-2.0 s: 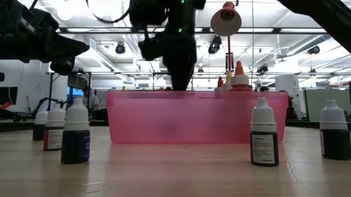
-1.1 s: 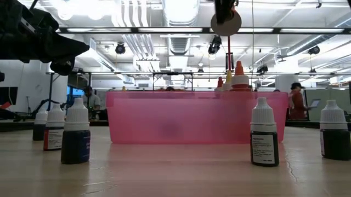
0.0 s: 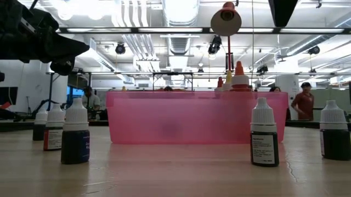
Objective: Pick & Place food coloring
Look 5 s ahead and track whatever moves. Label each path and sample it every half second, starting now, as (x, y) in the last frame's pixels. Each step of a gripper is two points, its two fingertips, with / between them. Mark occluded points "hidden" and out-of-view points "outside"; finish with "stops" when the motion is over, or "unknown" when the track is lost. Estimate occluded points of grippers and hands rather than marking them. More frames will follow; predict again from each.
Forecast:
dark food coloring bottle with white cap: (335, 131) (335, 131) (335, 131) (335, 131) (335, 131) (335, 131) (335, 131) (322, 103) (302, 57) (282, 10) (220, 4)
robot's right gripper: outside/(284, 26) (326, 35)/(290, 52) (334, 62)/(297, 75) outside/(312, 100) outside/(315, 120) outside/(312, 129) outside/(315, 138) (345, 141)/(321, 138) (342, 98)/(330, 100) (302, 12)/(293, 21) outside

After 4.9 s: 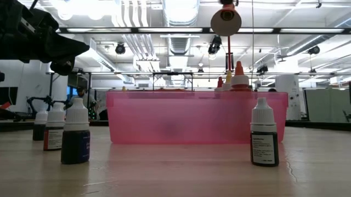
dark food coloring bottle with white cap: (227, 0) (195, 21) (186, 70) hidden hidden hidden hidden hidden hidden hidden hidden
robot's right gripper: outside (196, 23)/(196, 28) (186, 72)/(187, 74) (185, 102)/(186, 103) (187, 117)/(188, 117) (185, 120)/(187, 120) (178, 126)/(179, 126) (181, 127)/(182, 127) (180, 127)/(182, 127) (179, 120)/(182, 120) (182, 100)/(185, 99)

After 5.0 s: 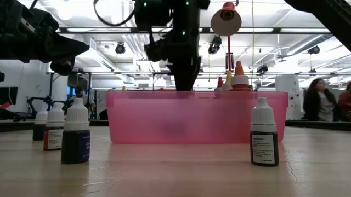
food coloring bottle with white label: (264, 133) (264, 133) (264, 133) (264, 133) (264, 133) (264, 133) (264, 133) (264, 133) (264, 133) (265, 133) (272, 130)
robot's right gripper: (181, 102)/(184, 101) (183, 59)/(185, 65) (227, 4)/(213, 29) outside (328, 13)/(246, 53) (315, 98)/(238, 103) (311, 146)/(244, 132) (307, 143)/(240, 132) (298, 144)/(242, 135) (286, 143)/(250, 137) (282, 142)/(263, 139)

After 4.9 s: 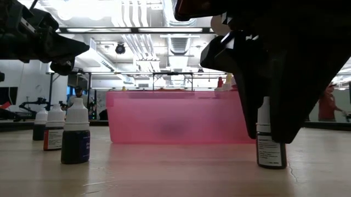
food coloring bottle with white label: (270, 134) (280, 101) hidden hidden hidden (190, 60) hidden hidden hidden hidden (167, 97)
robot's right gripper: (283, 142)/(261, 139) (287, 108)/(273, 109) outside/(252, 9) outside (208, 11)/(205, 17) (187, 70)/(187, 72) (188, 101)/(188, 101) (190, 110)/(189, 110) (188, 108)/(187, 108) (184, 107)/(180, 107) (173, 102)/(166, 101)

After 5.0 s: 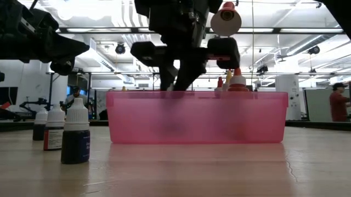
food coloring bottle with white label: (167, 97) (165, 96) (159, 85) (155, 77) hidden hidden hidden hidden hidden hidden hidden
robot's right gripper: (173, 102)/(166, 101) (169, 101)/(162, 100) (161, 81)/(155, 80) (157, 82)/(150, 81) (149, 98)/(142, 96) (154, 114)/(147, 113) (158, 118)/(152, 117) (164, 123)/(157, 122) (165, 123)/(152, 121) (158, 113)/(144, 110) (162, 91)/(149, 90)

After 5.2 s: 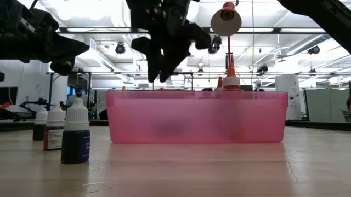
robot's right gripper: (162, 83)/(152, 83) (152, 67)/(150, 67) (156, 74)/(158, 74) (161, 78)/(165, 79) (158, 96)/(161, 97) (153, 108)/(156, 109) (153, 115)/(156, 115) (154, 120)/(156, 120) (156, 122)/(158, 122) (157, 124)/(158, 124) (160, 120)/(161, 120)

